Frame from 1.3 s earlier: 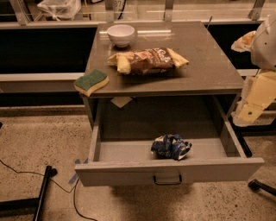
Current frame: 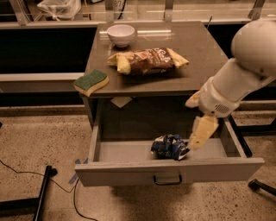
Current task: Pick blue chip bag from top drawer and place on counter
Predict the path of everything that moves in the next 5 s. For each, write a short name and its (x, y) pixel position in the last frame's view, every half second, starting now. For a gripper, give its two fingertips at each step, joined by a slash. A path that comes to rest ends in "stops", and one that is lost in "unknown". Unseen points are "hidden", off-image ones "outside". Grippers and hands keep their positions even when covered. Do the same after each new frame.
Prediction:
blue chip bag: (171, 147) (171, 147) (171, 147) (172, 147) (172, 148) (173, 148) (175, 145) (179, 141) (186, 128) (195, 111) (203, 98)
robot gripper: (186, 104)/(191, 148) (172, 128)/(176, 153) (166, 133)/(172, 159) (166, 130)/(170, 155) (165, 129)/(169, 155) (163, 135)/(165, 145) (164, 133)/(167, 137) (169, 127)/(171, 131) (176, 114)/(178, 118) (185, 96)/(188, 100) (191, 83)/(194, 87)

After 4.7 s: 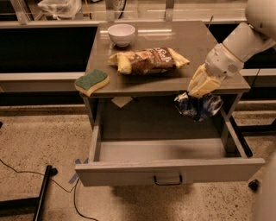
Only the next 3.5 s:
blue chip bag: (198, 106) (208, 90) (221, 66) (216, 57) (215, 54) (212, 56) (211, 58) (210, 59)
robot gripper: (188, 91)/(191, 95) (195, 75)/(198, 79) (207, 51)/(211, 56) (207, 37)/(209, 41) (204, 35)/(206, 39) (201, 37)/(203, 42) (201, 39)/(203, 44) (200, 40)/(202, 44)

